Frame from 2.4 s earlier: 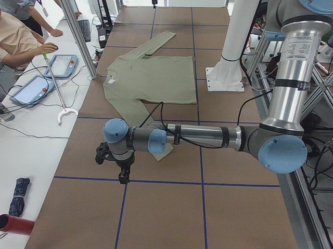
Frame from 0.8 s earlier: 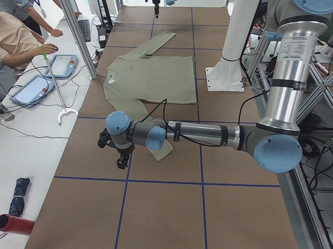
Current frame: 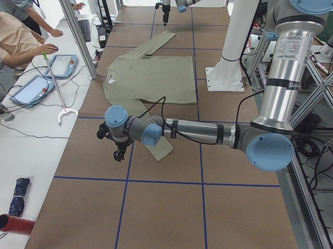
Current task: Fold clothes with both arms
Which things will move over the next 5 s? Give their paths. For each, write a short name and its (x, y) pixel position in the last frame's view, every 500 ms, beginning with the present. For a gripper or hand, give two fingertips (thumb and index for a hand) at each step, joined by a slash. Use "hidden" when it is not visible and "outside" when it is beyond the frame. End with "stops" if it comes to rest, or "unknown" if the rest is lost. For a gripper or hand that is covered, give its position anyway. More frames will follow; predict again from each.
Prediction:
hand (person in grey shirt) on the right: (80, 9)/(85, 5) outside outside outside outside (76, 15)/(79, 13) (76, 15)/(79, 13) (77, 13)/(80, 11) (72, 12)/(75, 11) (55, 11)/(59, 12) (35, 6)/(39, 8)
robot's right gripper: (165, 27)/(167, 24) (166, 30)/(168, 27) (166, 31)/(168, 28) (166, 33)/(167, 30) (166, 33)/(167, 31) (166, 32)/(166, 32) (165, 30)/(165, 30) (157, 32)/(157, 32) (144, 38)/(144, 38) (136, 51)/(136, 51) (136, 72)/(136, 71)

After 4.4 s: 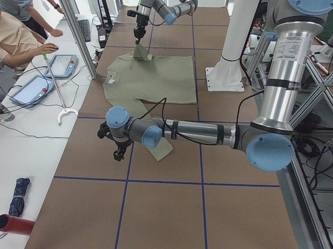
hand (person in grey shirt) on the left: (59, 31)/(63, 34) (59, 31)/(63, 34) (59, 27)/(62, 30) (60, 20)/(60, 23) (60, 13)/(58, 17) outside outside outside outside outside outside
hand (person in grey shirt) on the right: (60, 12)/(64, 13) (40, 8)/(44, 9) outside outside outside outside outside outside outside outside outside
robot's left gripper: (122, 158)/(131, 143) (122, 157)/(131, 142) (122, 158)/(131, 143) (124, 155)/(132, 141) (140, 160)/(145, 145) (154, 166)/(157, 151) (157, 165)/(160, 152) (158, 163)/(161, 151) (158, 163)/(161, 153) (161, 155)/(161, 154) (160, 134)/(160, 134)
robot's right gripper: (137, 46)/(137, 46) (135, 67)/(136, 67) (137, 80)/(137, 80) (133, 85)/(135, 84) (132, 73)/(139, 71) (135, 58)/(141, 56) (137, 39)/(142, 38) (140, 33)/(144, 32) stops

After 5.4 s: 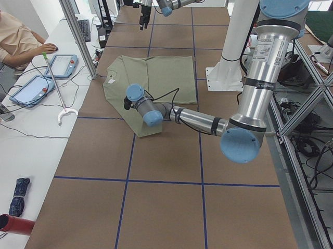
robot's left gripper: (148, 105)/(148, 104) (140, 69)/(140, 69) (141, 51)/(141, 51) (142, 50)/(142, 49) (141, 50)/(141, 46) (147, 53)/(146, 42) (152, 65)/(151, 55) (155, 70)/(154, 59) stops
robot's right gripper: (142, 31)/(146, 29) (145, 28)/(149, 26) (150, 23)/(153, 21) (151, 22)/(154, 20) (151, 23)/(154, 21) (155, 36)/(160, 35) (171, 49)/(175, 47) (183, 57)/(187, 54) (186, 59)/(190, 56) stops

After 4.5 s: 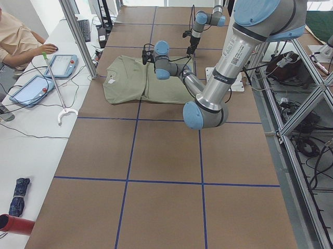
hand (person in grey shirt) on the left: outside outside outside outside outside outside outside outside (277, 97)/(273, 102) (317, 184)/(311, 191) outside
robot's left gripper: (155, 71)/(155, 60) (155, 71)/(155, 60) (155, 71)/(155, 61) (157, 73)/(156, 63) (176, 85)/(173, 76) (192, 97)/(188, 88) (198, 102)/(194, 95) (198, 103)/(194, 97) (196, 102)/(196, 101) (198, 93)/(198, 93) (206, 82)/(206, 82)
robot's right gripper: (188, 58)/(192, 55) (188, 59)/(192, 56) (189, 59)/(191, 58) (191, 58)/(191, 58) (191, 57)/(191, 57) (191, 57)/(191, 57) (191, 56)/(191, 56) (190, 56)/(191, 56) (191, 56)/(191, 56) (192, 52)/(192, 52) (199, 48)/(199, 48)

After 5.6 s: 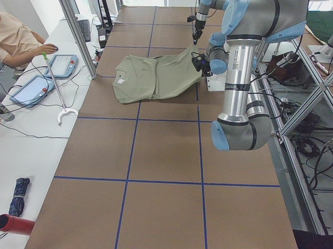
olive green long-sleeved shirt: (157, 77) (148, 77) (139, 78) stops
robot's left gripper: (178, 72)/(178, 72) (146, 80)/(146, 80) (127, 88)/(127, 88) (121, 96)/(121, 96) (121, 96)/(121, 96) (121, 98)/(121, 97) (123, 101)/(123, 97) (125, 101)/(125, 94) stops
robot's right gripper: (178, 47)/(178, 47) (154, 44)/(154, 44) (140, 44)/(140, 44) (135, 51)/(135, 51) (133, 53)/(134, 53) (132, 53)/(133, 52) (140, 52)/(142, 50) (156, 53)/(159, 51) (160, 57)/(164, 54) stops

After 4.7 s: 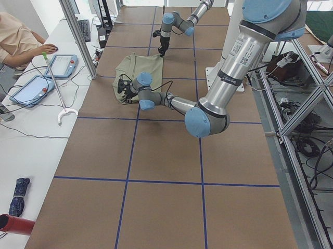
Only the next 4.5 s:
olive green long-sleeved shirt: (138, 78) (139, 77) (149, 74) (162, 70) (170, 68) (169, 68) (169, 68) (168, 69) (167, 72) (165, 75)
robot's left gripper: (125, 102)/(125, 95) (125, 101)/(125, 95) (129, 97)/(130, 89) (143, 91)/(143, 82) (151, 90)/(149, 81) (164, 92)/(161, 83) (168, 95)/(166, 87) (167, 94)/(165, 90) (162, 93)/(162, 93) (146, 97)/(146, 97)
robot's right gripper: (161, 58)/(163, 56) (163, 55)/(163, 55) (177, 52)/(177, 52) (196, 52)/(197, 52) (205, 54)/(207, 53) (191, 50)/(196, 47) (179, 47)/(184, 44) stops

